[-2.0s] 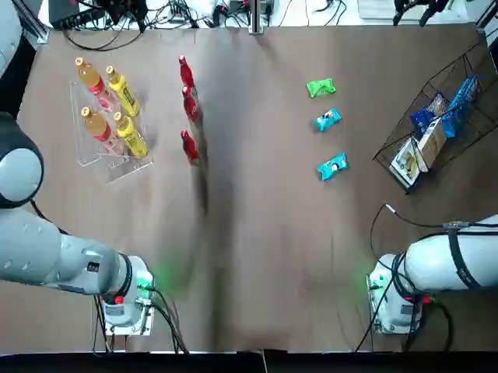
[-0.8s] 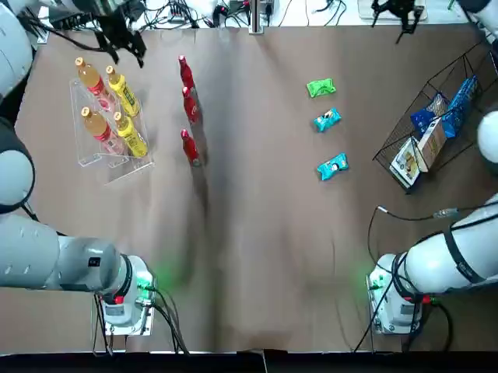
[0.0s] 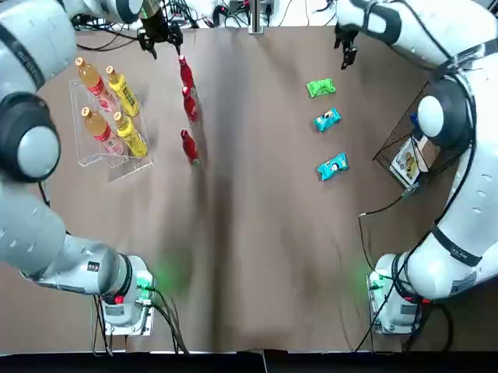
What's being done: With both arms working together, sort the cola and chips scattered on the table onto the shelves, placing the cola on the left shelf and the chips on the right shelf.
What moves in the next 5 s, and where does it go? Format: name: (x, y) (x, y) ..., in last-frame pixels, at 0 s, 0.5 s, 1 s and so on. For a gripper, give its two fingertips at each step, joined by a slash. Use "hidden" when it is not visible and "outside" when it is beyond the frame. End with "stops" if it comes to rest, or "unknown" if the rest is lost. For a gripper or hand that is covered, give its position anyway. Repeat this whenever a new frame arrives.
red cola bottle: (187, 75) (187, 75) (187, 75) (187, 75) (187, 75) (187, 75) (171, 70) (142, 60) (113, 60) (84, 67) (67, 77)
green chip bag: (321, 88) (321, 88) (321, 88) (321, 88) (321, 88) (345, 81) (396, 64) (461, 42) hidden hidden hidden
left gripper: (155, 59)/(180, 55) (170, 62)/(191, 58) (174, 66)/(191, 64) (174, 67)/(189, 64) (176, 64)/(188, 62) (178, 63)/(186, 62) (162, 55)/(170, 53) (131, 39)/(139, 38) (98, 35)/(108, 33) (65, 40)/(75, 37) (47, 51)/(57, 47)
right gripper: (335, 48)/(342, 69) (328, 65)/(331, 81) (325, 78)/(328, 92) (322, 83)/(324, 95) (323, 85)/(324, 91) (344, 77)/(346, 84) (394, 58)/(397, 65) (457, 36)/(462, 41) outside outside outside

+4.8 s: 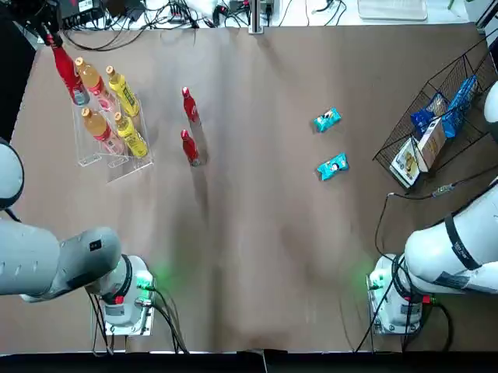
red cola bottle: (70, 73) (64, 83) (66, 100) (69, 116) (73, 122) (74, 126) (73, 132) (74, 131) stops
turquoise chip bag: (327, 120) (327, 120) (327, 120) (327, 120) (327, 120) (327, 120) (327, 120) (327, 120) (327, 120) (327, 120) (348, 112)
left gripper: (50, 46)/(59, 42) (44, 58)/(54, 54) (48, 77)/(58, 73) (51, 95)/(61, 91) (53, 102)/(63, 97) (53, 103)/(66, 100) (53, 97)/(73, 97) (84, 81)/(107, 82) (115, 66)/(141, 68) (157, 75)/(180, 73) (173, 90)/(195, 87)
right gripper: outside outside outside (437, 23)/(456, 30) (396, 50)/(413, 59) (355, 80)/(370, 90) (335, 98)/(348, 109) (329, 107)/(340, 117) (322, 116)/(333, 126) (326, 119)/(329, 125) (346, 108)/(350, 114)

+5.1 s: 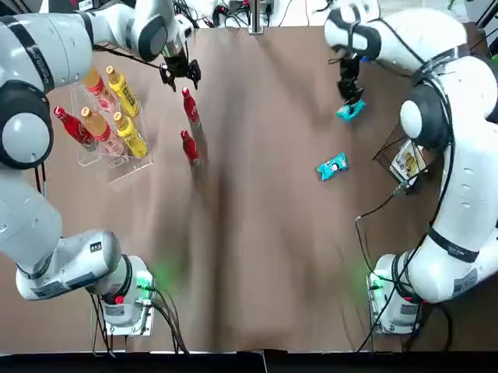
red cola bottle: (191, 108) (190, 107) (190, 106) (187, 103) (147, 77) (106, 67) (73, 77) (62, 89) (68, 96) (71, 101) (72, 102)
turquoise chip bag: (351, 110) (398, 90) (446, 70) (490, 52) (490, 67) (490, 75) (490, 76) (490, 76) hidden hidden hidden
left gripper: (175, 92)/(197, 89) (177, 92)/(194, 90) (178, 93)/(191, 91) (177, 92)/(186, 90) (136, 60)/(146, 58) (92, 47)/(103, 45) (55, 57)/(67, 54) (42, 68)/(53, 64) (48, 77)/(58, 74) (53, 85)/(64, 81) (54, 87)/(64, 83)
right gripper: (349, 106)/(352, 113) (395, 86)/(401, 92) (441, 65)/(449, 71) (485, 45)/(494, 52) (484, 49)/(494, 60) (476, 53)/(493, 61) (449, 58)/(475, 59) (407, 70)/(432, 72) (385, 83)/(405, 89) (378, 85)/(395, 95) (349, 124)/(363, 133)

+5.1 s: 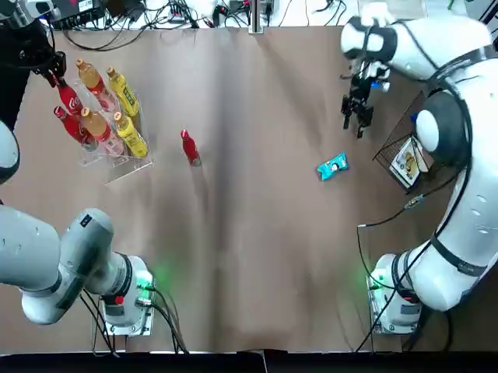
red cola bottle: (191, 148) (191, 148) (191, 148) (191, 148) (191, 148) (191, 148) (191, 148) (191, 148) (190, 142) (178, 110) (138, 73)
turquoise chip bag: (332, 166) (332, 167) (333, 169) (334, 173) (337, 173) (361, 144) (411, 98) (453, 69) (482, 64) (489, 74) (482, 83)
left gripper: (54, 87)/(64, 83) (58, 77)/(78, 80) (76, 60)/(101, 63) (115, 69)/(142, 74) (158, 118)/(181, 123) (173, 130)/(194, 132) (177, 137)/(193, 137) (180, 142)/(191, 140) (182, 136)/(190, 134) (169, 100)/(179, 98) (127, 58)/(137, 55)
right gripper: (345, 129)/(359, 138) (338, 150)/(350, 160) (334, 159)/(345, 171) (332, 167)/(341, 177) (337, 167)/(339, 174) (360, 138)/(364, 144) (408, 91)/(414, 97) (449, 61)/(456, 66) (479, 55)/(488, 60) (485, 66)/(495, 71) (474, 78)/(494, 82)

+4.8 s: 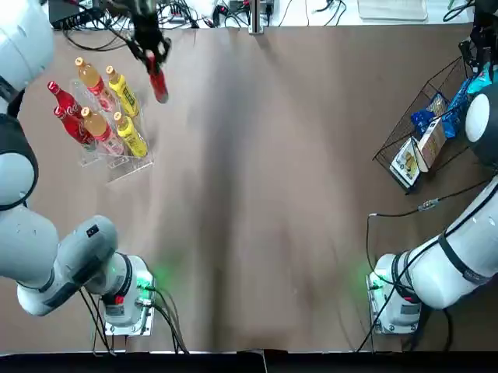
red cola bottle: (158, 80) (107, 62) (75, 57) (49, 55) (37, 60) (43, 63) (52, 69) (60, 77) (66, 83) stops
turquoise chip bag: (484, 81) (479, 87) stops
left gripper: (149, 68)/(160, 65) (93, 43)/(104, 40) (57, 38)/(68, 34) (26, 37)/(37, 32) (12, 44)/(23, 38) (19, 49)/(28, 44) (29, 57)/(38, 51) (37, 66)/(45, 61) (43, 74)/(51, 68) (44, 76)/(54, 68) (35, 61)/(58, 64)
right gripper: (476, 76)/(492, 82) (470, 81)/(496, 82) (447, 66)/(471, 70) (423, 51)/(445, 58) (397, 36)/(425, 47) (392, 25)/(420, 35) (394, 22)/(418, 31) (396, 7)/(421, 11) (395, 18)/(421, 19) (397, 20)/(425, 19) (403, 22)/(430, 21)

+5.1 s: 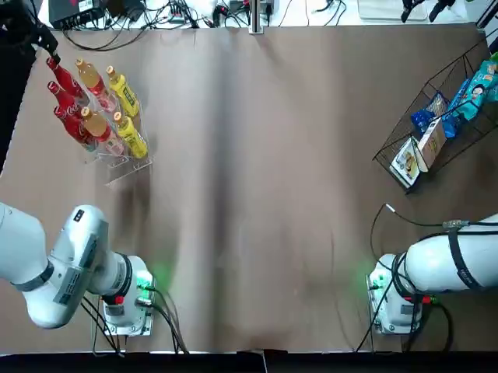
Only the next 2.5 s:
left gripper: (34, 59)/(58, 63) (47, 36)/(73, 38) (87, 25)/(114, 28) (111, 22)/(139, 27) (110, 22)/(138, 27) (99, 23)/(127, 27)
right gripper: (404, 22)/(431, 22) (404, 20)/(432, 21) (404, 18)/(431, 20) (404, 24)/(431, 26) (405, 32)/(433, 34) (405, 30)/(433, 33)

